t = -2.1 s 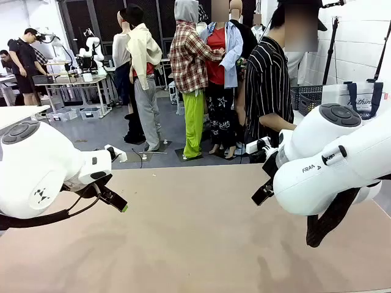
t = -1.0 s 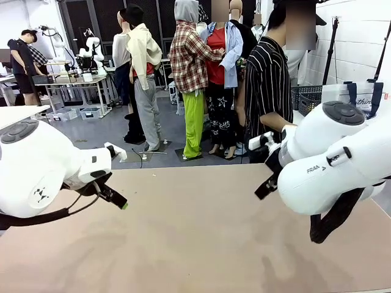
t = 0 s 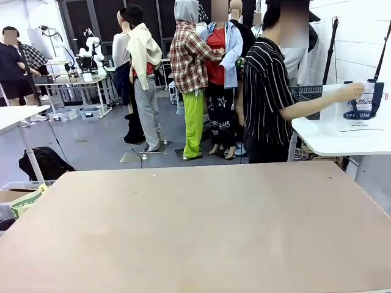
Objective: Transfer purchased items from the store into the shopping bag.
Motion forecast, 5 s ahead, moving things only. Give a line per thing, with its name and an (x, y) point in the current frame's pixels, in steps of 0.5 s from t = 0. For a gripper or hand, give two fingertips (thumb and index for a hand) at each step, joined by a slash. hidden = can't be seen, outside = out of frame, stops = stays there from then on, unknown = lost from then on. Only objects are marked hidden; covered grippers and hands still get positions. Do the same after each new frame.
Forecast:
white shopping bag with navy handles: (354, 108) (354, 108) (351, 105) (332, 94) (310, 87) (275, 88) (221, 101) (186, 115) (181, 130) (182, 161) (187, 182)
hand on the left: (362, 86)/(365, 90) (365, 81)/(374, 79) (358, 80)/(362, 82) (327, 72)/(330, 75) (290, 73)/(293, 77) (248, 77)/(251, 82) (199, 88)/(199, 93) (177, 95)/(174, 98) (185, 101)/(180, 102) (186, 110)/(181, 116) (186, 125)/(186, 128)
hand on the right: outside outside outside outside outside (266, 149)/(269, 152) (251, 157)/(255, 159) (250, 165)/(254, 170) (256, 172)/(260, 178) outside outside

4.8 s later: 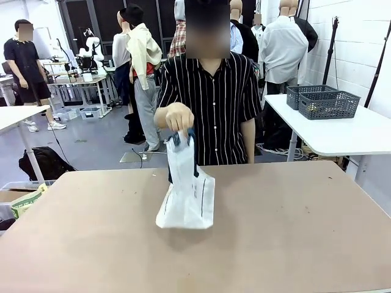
hand on the left: (190, 125)/(186, 136) (179, 125)/(185, 117) (176, 158)/(176, 159) outside outside outside outside outside outside (254, 162)/(252, 168) (276, 147)/(273, 154)
robot's left gripper: outside outside outside (40, 148)/(11, 147) (71, 132)/(47, 130) (94, 123)/(71, 123) (130, 105)/(111, 108) (163, 105)/(144, 110) (189, 121)/(172, 127) (196, 134)/(180, 139) (198, 143)/(182, 147)
robot's right gripper: outside outside outside outside/(367, 107) (353, 105)/(320, 109) (341, 103)/(308, 106) (299, 104)/(269, 105) (271, 115)/(243, 115) (227, 134)/(200, 131) (216, 148)/(189, 145) (220, 156)/(193, 154)

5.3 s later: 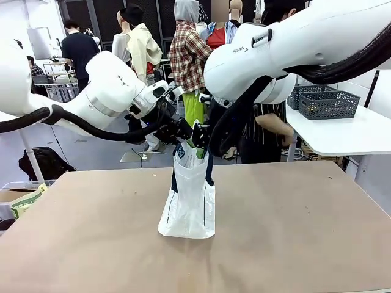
white shopping bag with navy handles: (189, 184) (191, 182) (192, 179) (189, 154) (181, 169) (176, 180) stops
dark gray plastic basket: (329, 105) (329, 105) (329, 105) (316, 109) (312, 108) (307, 107) (296, 114) (282, 129) (278, 150) (273, 165) (269, 174)
yellow and black tape measure: (312, 108) hidden hidden hidden hidden hidden hidden hidden (255, 148) (250, 154) (245, 163)
brown notebook: hidden hidden hidden hidden hidden hidden hidden (283, 136) (276, 157) (268, 172) (263, 180)
small tape dispenser: hidden hidden hidden hidden hidden hidden hidden hidden (280, 152) (276, 158) (271, 165)
hand on the left: (290, 138)/(287, 145) (309, 106)/(316, 112) (322, 98)/(337, 101) (309, 102)/(324, 106) (301, 101)/(317, 105) (290, 100)/(307, 103) (271, 106)/(286, 108) (247, 117)/(258, 120) (242, 135)/(245, 143) (237, 148)/(235, 161) (233, 156)/(231, 170)
hand on the right: outside outside outside outside outside outside outside (281, 104)/(285, 108) (291, 120)/(297, 129) (289, 133)/(298, 145) (283, 142)/(294, 153)
robot's left gripper: (197, 146)/(184, 149) (194, 148)/(189, 149) (190, 147)/(189, 147) (156, 136)/(155, 136) (138, 149)/(138, 149) (139, 158)/(139, 158) stops
robot's right gripper: (220, 157)/(197, 156) (213, 159)/(205, 159) (213, 158)/(213, 158) (231, 149)/(230, 149) (227, 160)/(226, 160) (219, 174)/(218, 174) stops

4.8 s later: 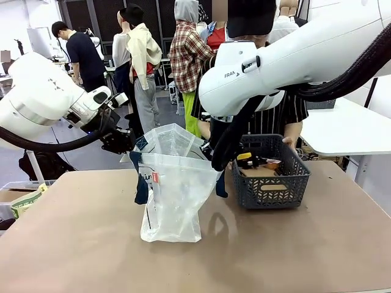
yellow and black tape measure: (246, 161) (244, 166) (243, 168) (243, 168) (243, 168) (243, 168) (242, 168) (236, 148) (206, 132) (181, 134) (173, 189)
hand on the left: (234, 154)/(231, 168) (233, 160)/(231, 173) (232, 162)/(231, 175) (232, 162)/(231, 175) (232, 162)/(231, 174) (247, 159)/(257, 163) (255, 165)/(255, 171) (252, 150)/(244, 155) (215, 127)/(202, 141) (191, 128)/(169, 144) (191, 153)/(175, 159)

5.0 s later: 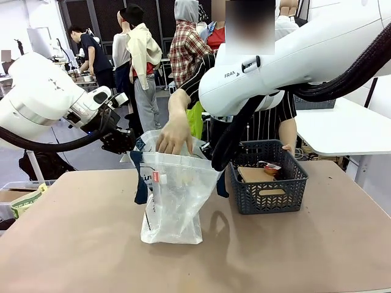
brown notebook: (262, 183) (262, 183) (262, 183) (269, 167) (231, 94) (192, 85) (175, 106) hidden hidden hidden hidden
hand on the left: (191, 153)/(175, 159) (244, 133)/(249, 140) (259, 171)/(250, 182) (264, 156)/(258, 162) (224, 97)/(218, 101) (191, 87)/(182, 97) (180, 104)/(171, 116) (184, 110)/(176, 116) (230, 133)/(226, 142) (265, 166)/(252, 173) (268, 176)/(251, 182)

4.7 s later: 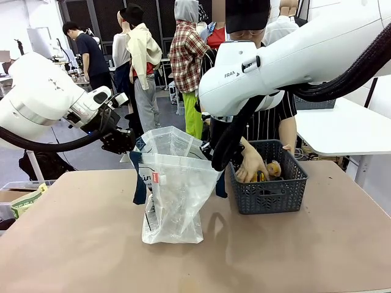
yellow and black screwdriver: (263, 182) (265, 180) (266, 172) hidden (181, 107) hidden hidden hidden hidden hidden hidden
black-handled scissors: (246, 187) (250, 183) (257, 174) hidden (185, 114) (181, 156) (178, 188) hidden hidden hidden hidden
hand on the left: (268, 179)/(247, 183) (268, 174)/(253, 182) (266, 162)/(259, 175) (236, 125)/(231, 135) (193, 103)/(186, 117) (184, 140)/(175, 153) (180, 157)/(168, 169) (194, 128)/(184, 139) (246, 136)/(239, 143) (281, 170)/(269, 173) (280, 172)/(267, 176)

